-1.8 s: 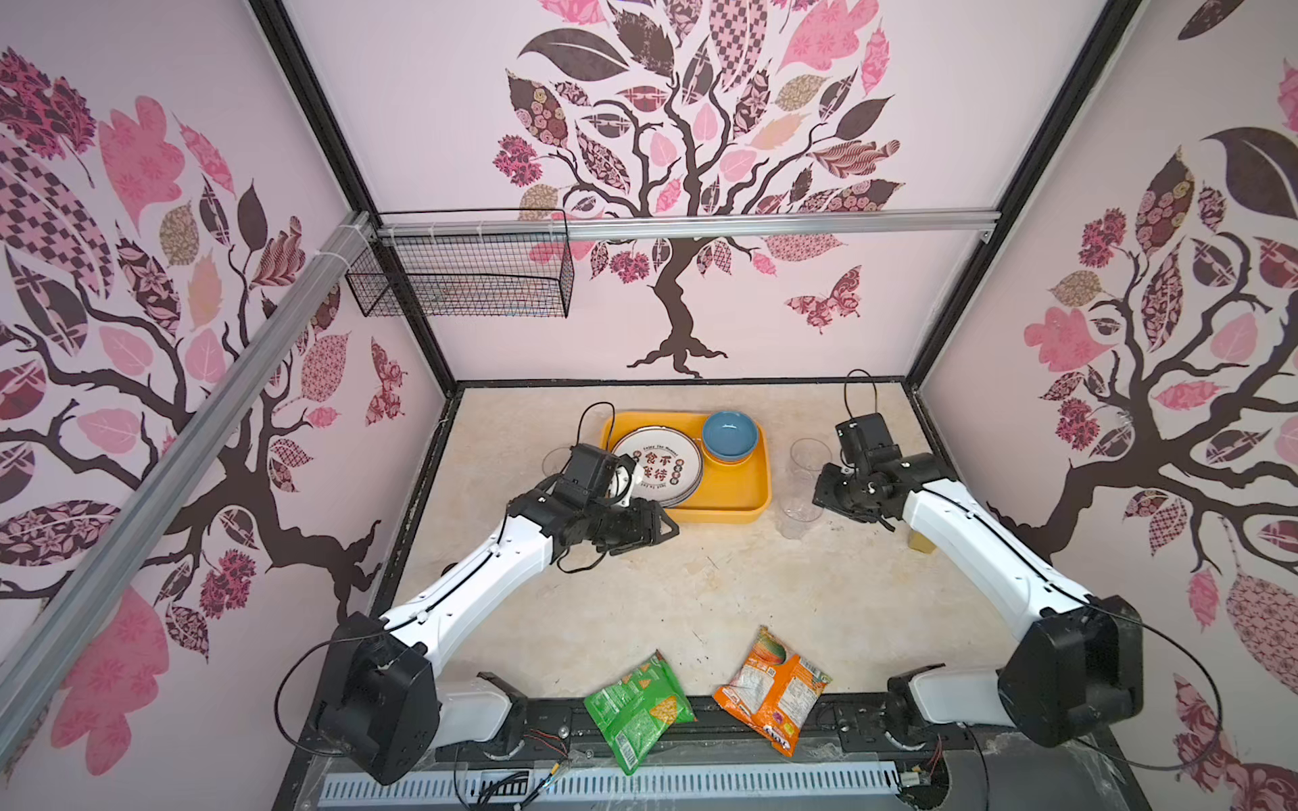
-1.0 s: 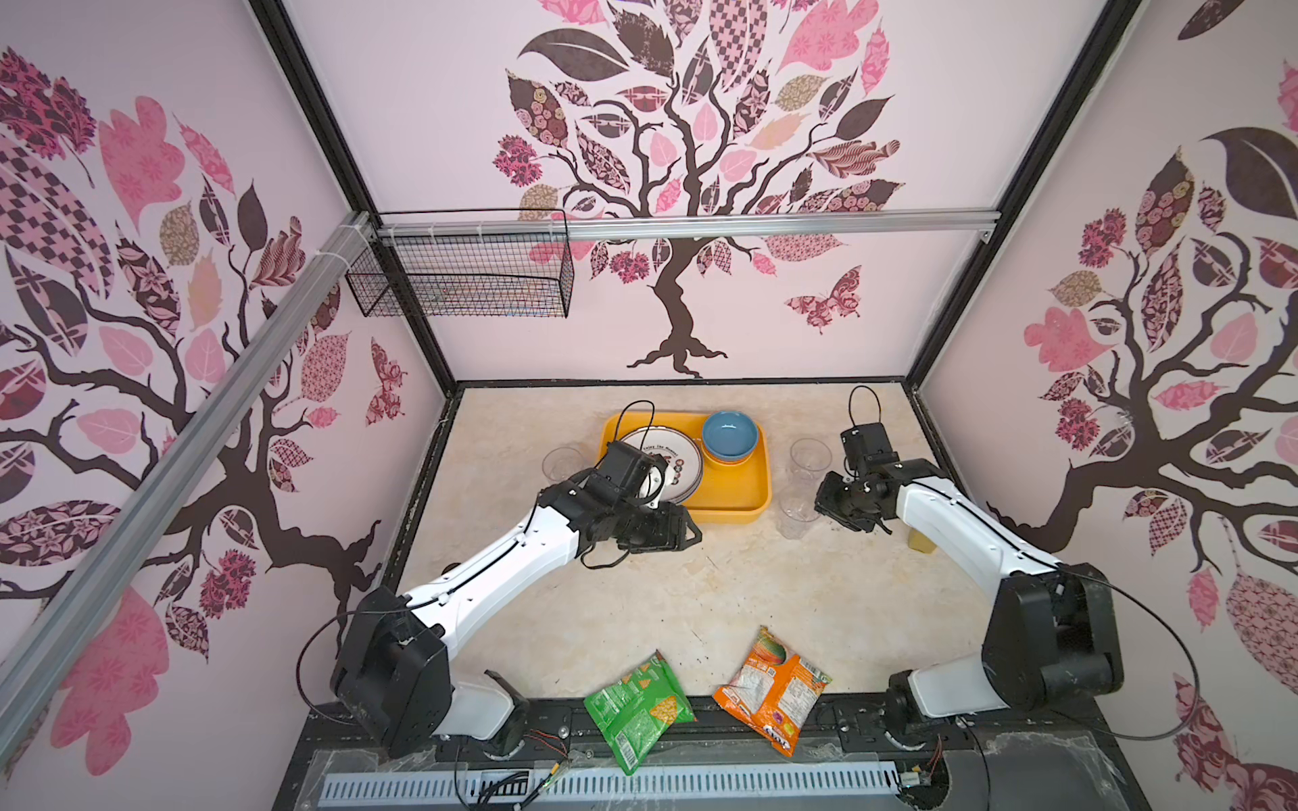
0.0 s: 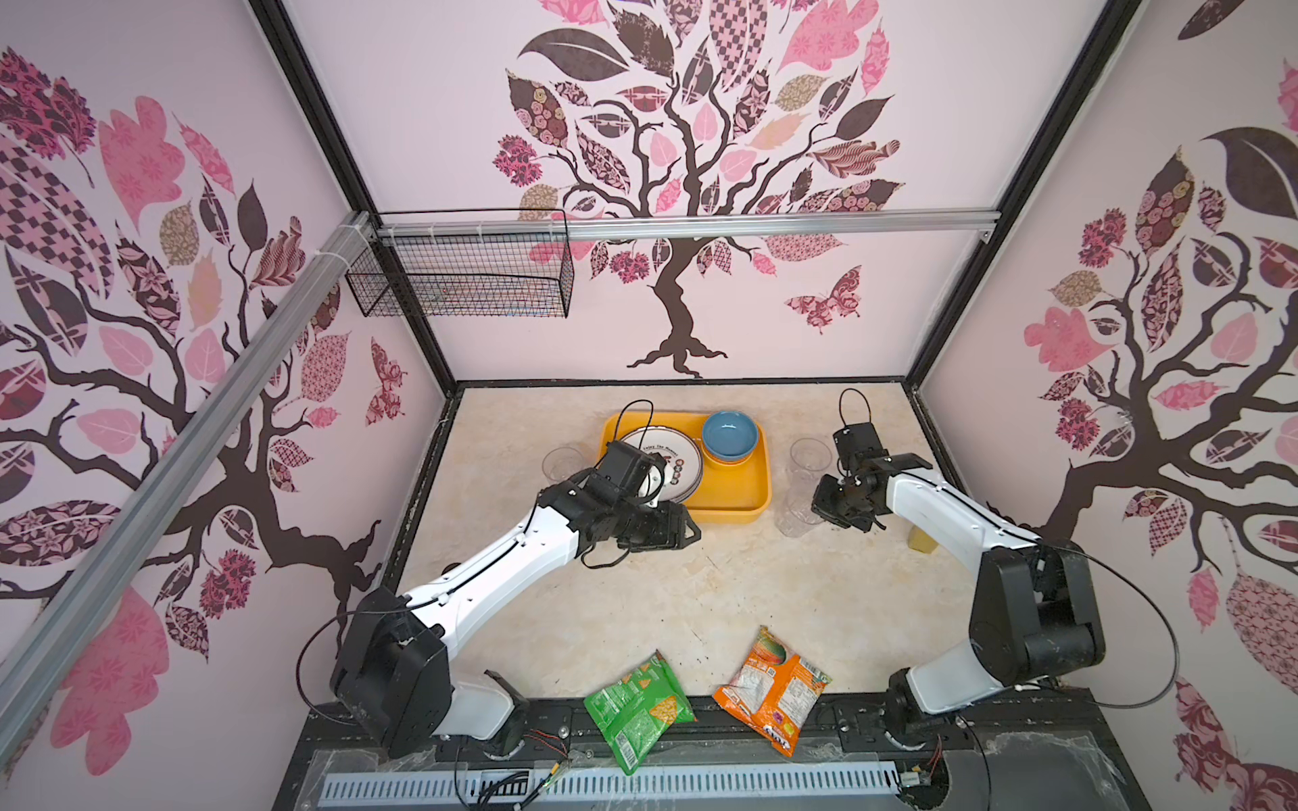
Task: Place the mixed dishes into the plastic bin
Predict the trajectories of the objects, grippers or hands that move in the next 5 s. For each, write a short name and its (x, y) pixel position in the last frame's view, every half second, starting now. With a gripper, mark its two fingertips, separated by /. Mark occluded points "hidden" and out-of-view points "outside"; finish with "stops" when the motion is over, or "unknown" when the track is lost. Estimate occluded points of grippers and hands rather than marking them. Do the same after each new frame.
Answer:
clear plastic cup: (795, 511) (801, 509) (797, 485) (760, 469) (740, 475) (737, 481) (734, 487) stops
robot's left gripper: (671, 538)/(699, 535) (670, 536)/(697, 532) (653, 524)/(680, 518) (641, 525)/(667, 517) stops
robot's right gripper: (822, 515)/(824, 516) (832, 515)/(834, 516) (828, 487)/(830, 488) (786, 464)/(788, 465) (764, 471)/(766, 472) (762, 480)/(764, 481) (754, 478)/(756, 479) (750, 480)/(752, 480) (745, 475)/(751, 476) (742, 474)/(755, 474) (751, 452)/(770, 453)

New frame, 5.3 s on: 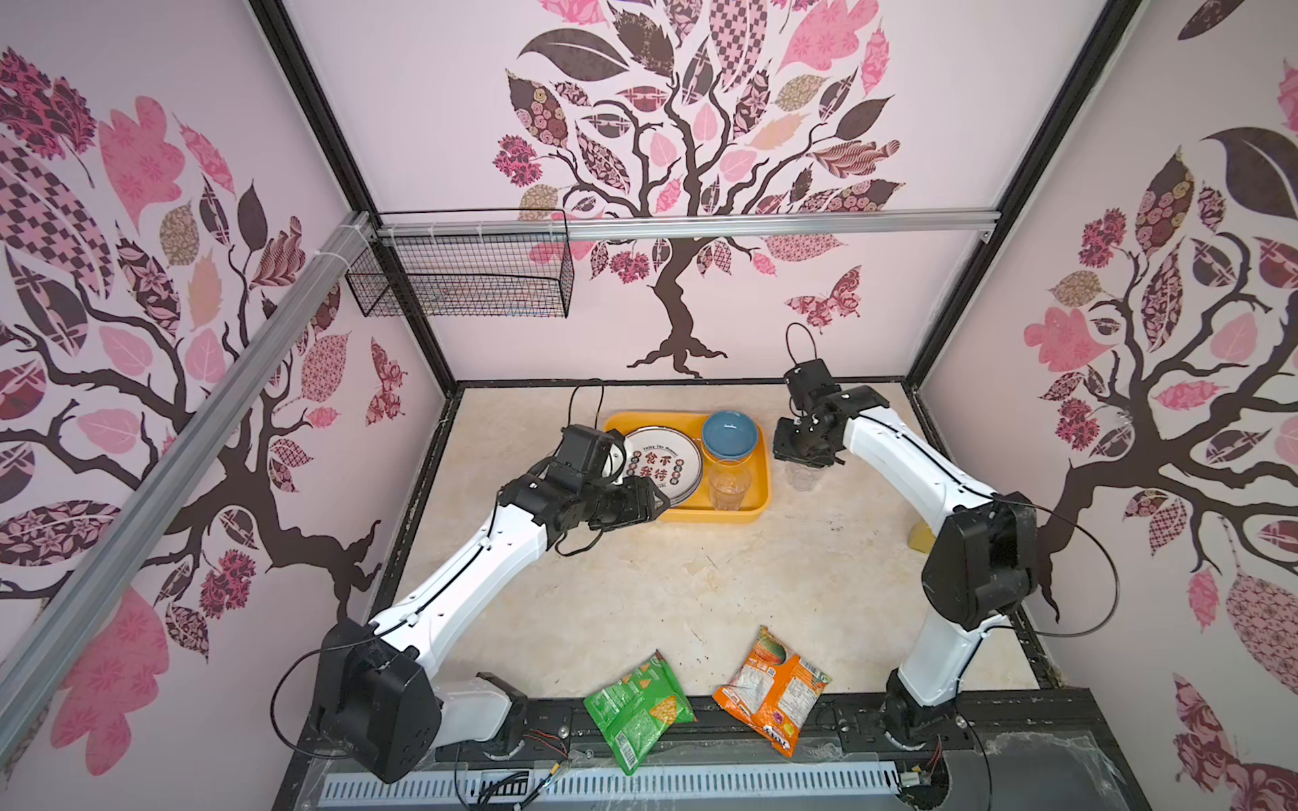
clear plastic cup: (807, 464) (807, 464) (807, 464) (804, 466) (800, 468) (799, 468) (800, 468) (796, 466) (785, 460) (768, 453) (740, 452)
robot's left gripper: (642, 510)/(668, 503) (663, 500)/(690, 496) (679, 499)/(706, 496) (678, 501)/(705, 497) (676, 504)/(703, 501) (675, 506)/(702, 502) (673, 507)/(700, 503) (663, 509)/(690, 505) (646, 513)/(672, 507) (638, 515)/(665, 509) (635, 516)/(661, 509)
robot's right gripper: (779, 452)/(798, 457) (814, 447)/(834, 455) (825, 452)/(843, 460) (821, 465)/(832, 470) (822, 469)/(824, 470) (822, 469)/(825, 470) (824, 472)/(826, 473) (826, 463)/(828, 464) (813, 464)/(815, 465) (797, 450)/(799, 451) (768, 450)/(770, 450)

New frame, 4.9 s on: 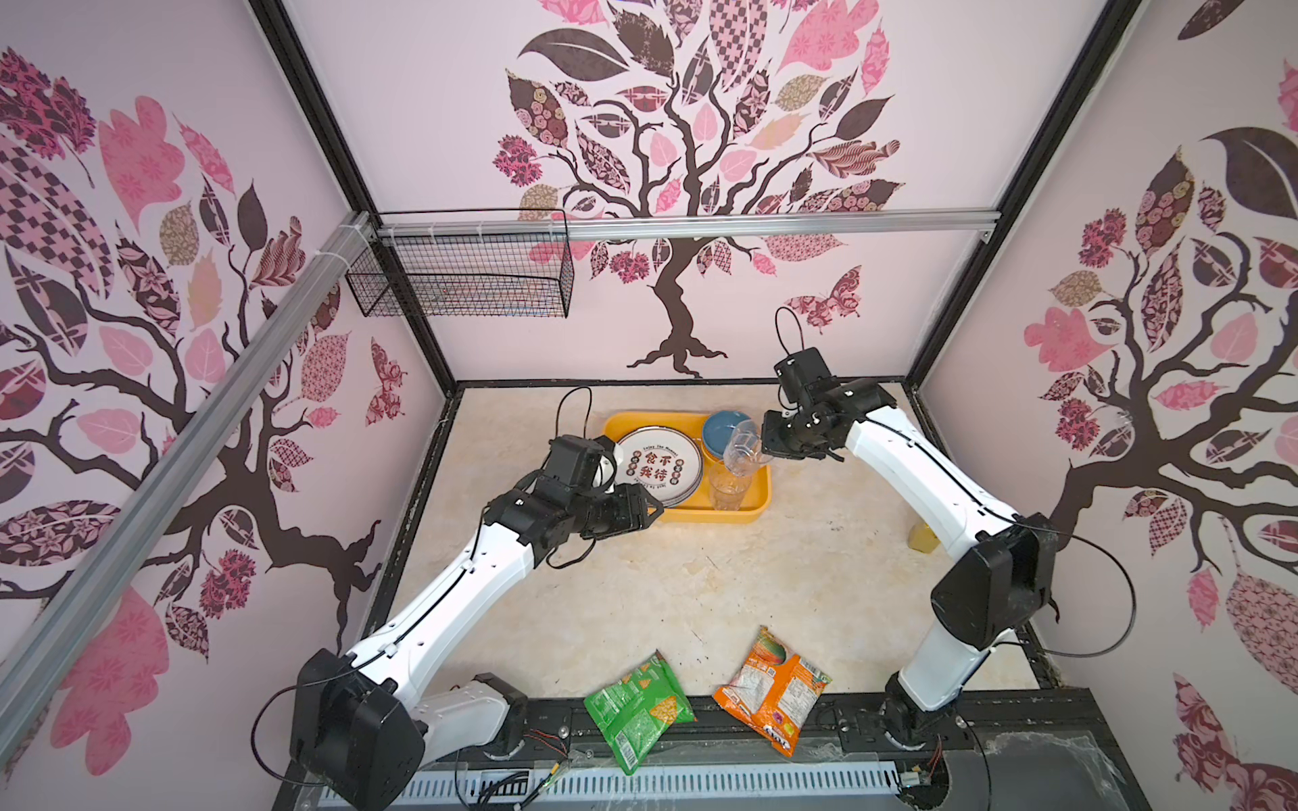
robot's left gripper: (635, 516)/(661, 509) (634, 517)/(660, 510) (633, 519)/(659, 512) (631, 522)/(657, 514) (631, 523)/(657, 515) (630, 524)/(656, 516) (629, 523)/(655, 516) (606, 516)/(632, 505) (557, 512)/(580, 493) (534, 514)/(556, 492) (532, 489)/(550, 469)
robot's right gripper: (771, 447)/(773, 447) (761, 458)/(763, 458) (757, 453)/(759, 453) (755, 457)/(757, 457) (754, 462)/(756, 462) (753, 462)/(756, 462) (748, 460)/(755, 461) (748, 455)/(759, 456) (731, 470)/(744, 471) (692, 506)/(706, 503) (691, 517)/(704, 513)

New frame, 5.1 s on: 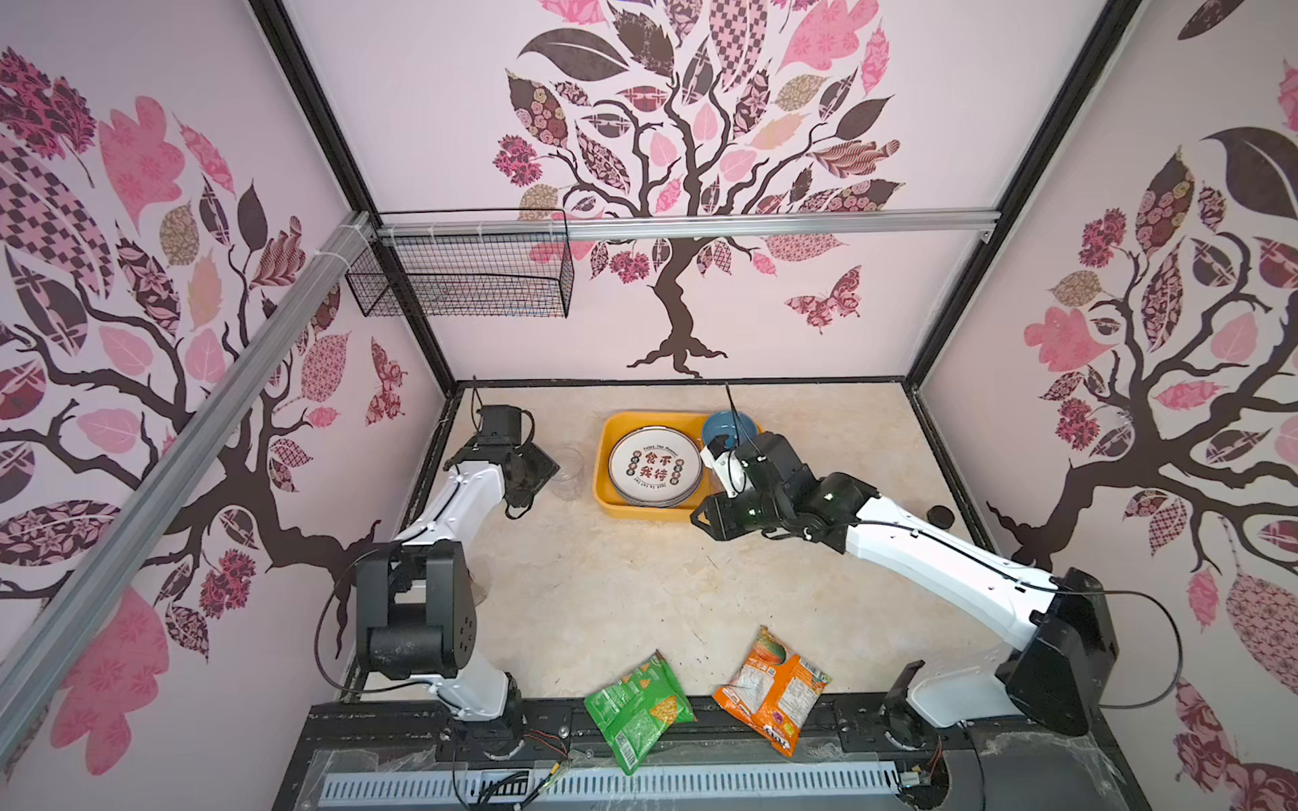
clear plastic cup: (568, 468) (568, 468) (569, 468) (570, 462) (596, 466) (651, 491) (655, 492) (653, 491) (650, 488) (658, 481) (692, 460)
robot's left gripper: (533, 487)/(551, 467) (542, 485)/(553, 471) (549, 484)/(551, 482) (546, 472)/(548, 470) (576, 478)/(578, 476) (625, 502)/(627, 501) (630, 505)/(632, 505) (630, 504)/(632, 503) (626, 502)/(629, 500) (618, 489)/(630, 484) (608, 489)/(627, 481)
robot's right gripper: (692, 519)/(705, 515) (692, 523)/(705, 519) (694, 521)/(707, 517) (696, 505)/(712, 500) (681, 478)/(700, 475) (668, 474)/(687, 470) (661, 482)/(678, 478) (655, 485)/(671, 481) (659, 482)/(667, 480) (683, 483)/(685, 482) (722, 447)/(724, 447)

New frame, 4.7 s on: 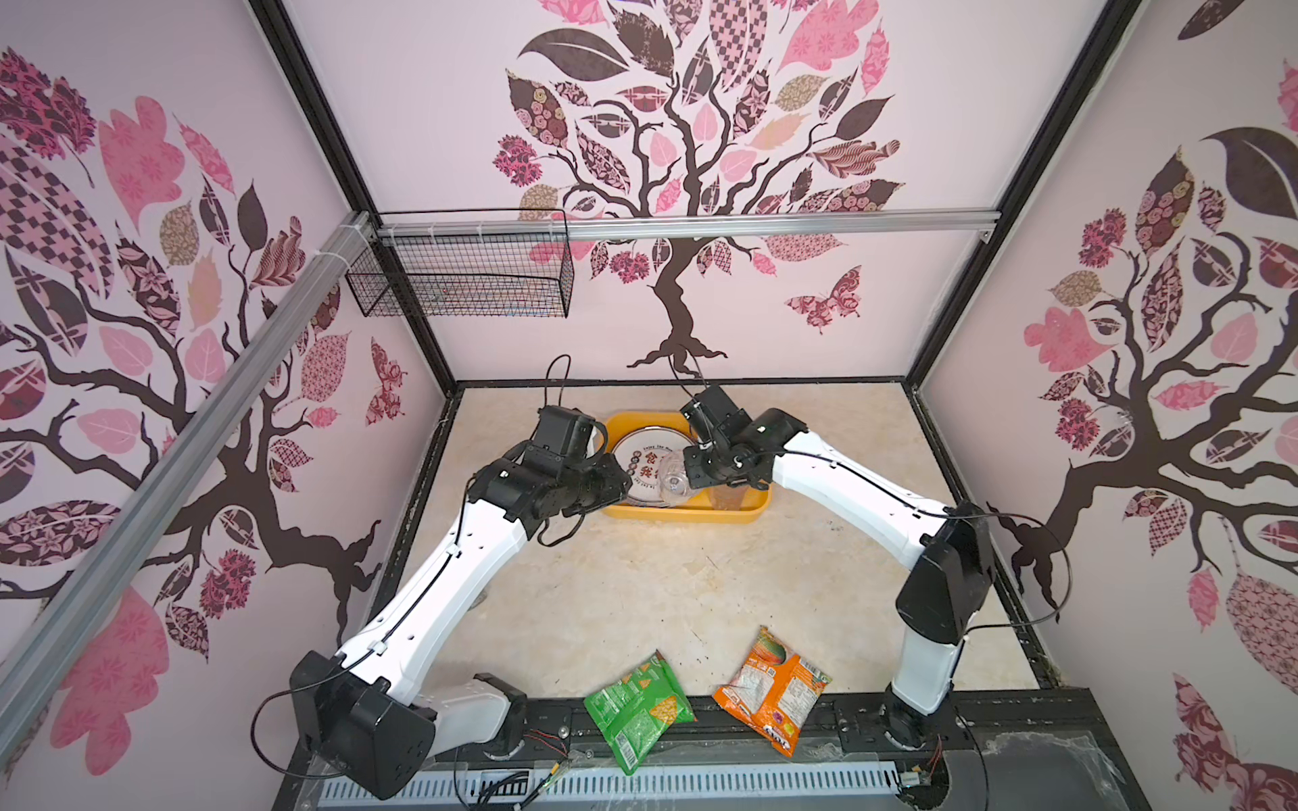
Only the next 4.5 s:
clear plastic cup: (671, 474) (711, 448) (724, 444) (733, 445) (734, 452) stops
robot's left gripper: (613, 487)/(630, 481) (606, 494)/(627, 485) (603, 499)/(623, 489) (601, 501)/(621, 490) (600, 502)/(620, 491) (599, 503)/(618, 492) (599, 503)/(618, 492) (584, 506)/(612, 492) (521, 490)/(569, 466) (456, 491)/(507, 469)
robot's right gripper: (700, 469)/(702, 469) (737, 438)/(739, 438) (759, 431)/(761, 431) (763, 440)/(764, 440) (764, 443)/(765, 443) (762, 447)/(763, 447) (755, 444)/(763, 445) (752, 439)/(774, 441) (794, 436)/(846, 447) (845, 478)/(898, 494)

